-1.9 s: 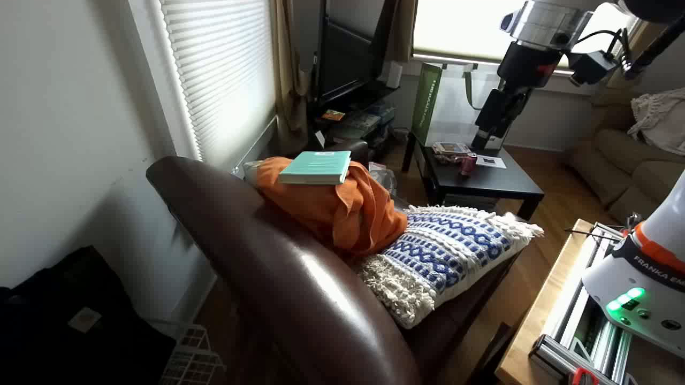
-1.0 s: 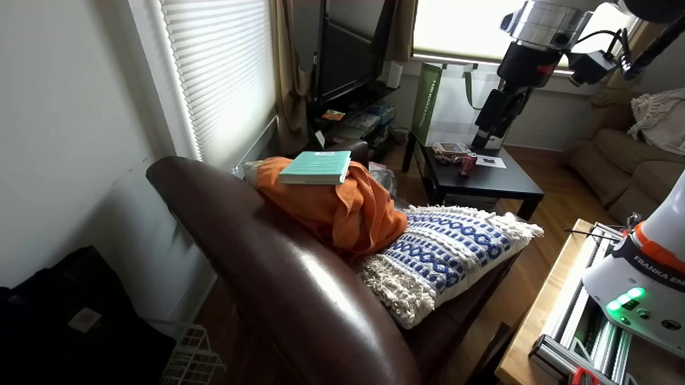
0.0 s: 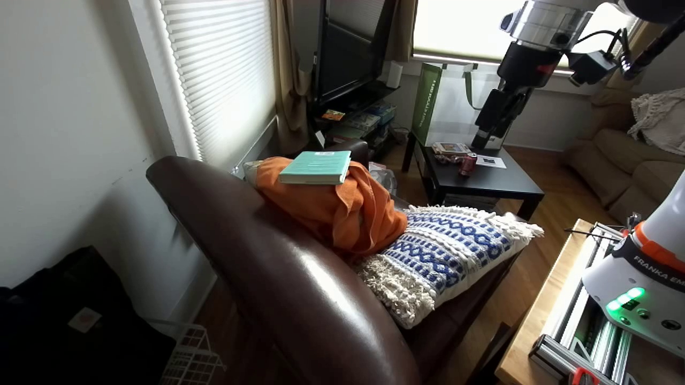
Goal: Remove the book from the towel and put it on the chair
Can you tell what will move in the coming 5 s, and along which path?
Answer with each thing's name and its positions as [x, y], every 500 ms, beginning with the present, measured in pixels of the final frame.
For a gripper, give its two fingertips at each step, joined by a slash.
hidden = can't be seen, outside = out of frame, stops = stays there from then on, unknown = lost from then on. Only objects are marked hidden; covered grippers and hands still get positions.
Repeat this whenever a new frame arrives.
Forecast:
gripper: [495, 136]/[477, 148] [495, 136]/[477, 148] [495, 136]/[477, 148] [495, 136]/[477, 148] [495, 136]/[477, 148] [458, 116]/[440, 123] [410, 103]/[392, 109] [392, 116]/[373, 121] [374, 145]/[351, 144] [372, 146]/[347, 142] [367, 173]/[340, 159]

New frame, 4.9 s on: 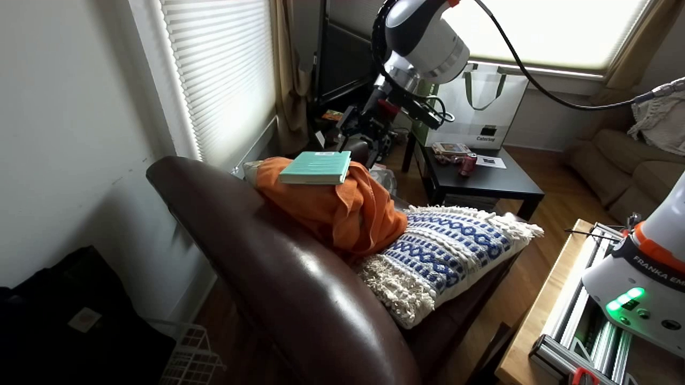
teal book: [316, 167] [316, 167] [316, 167] [314, 166] [308, 164] [303, 164] [313, 162] [335, 153] [365, 163] [366, 164] [360, 167]
gripper: [368, 168]/[340, 154] [368, 185]/[340, 170] [350, 178]/[327, 154] [340, 189]/[320, 163] [324, 175]/[309, 149] [317, 169]/[311, 158] [326, 168]/[319, 159] [352, 154]/[345, 145] [388, 159]/[379, 152] [386, 158]/[377, 151] [377, 161]/[368, 154]

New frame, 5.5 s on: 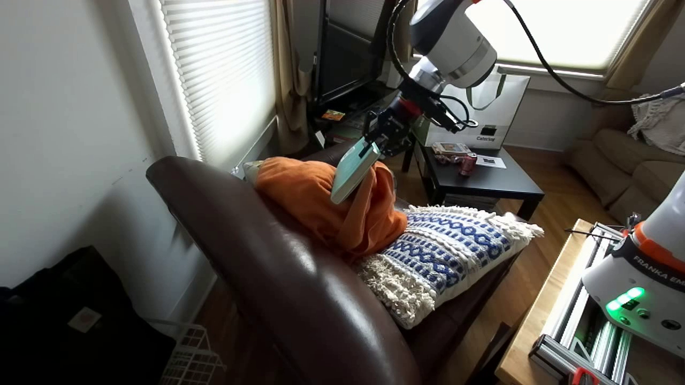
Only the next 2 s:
teal book: [354, 170] [351, 174] [351, 173] [352, 167] [366, 144]
gripper: [371, 165]/[361, 158] [368, 170]/[358, 163] [373, 172]/[353, 160] [360, 168]/[352, 163] [371, 143]/[364, 137]

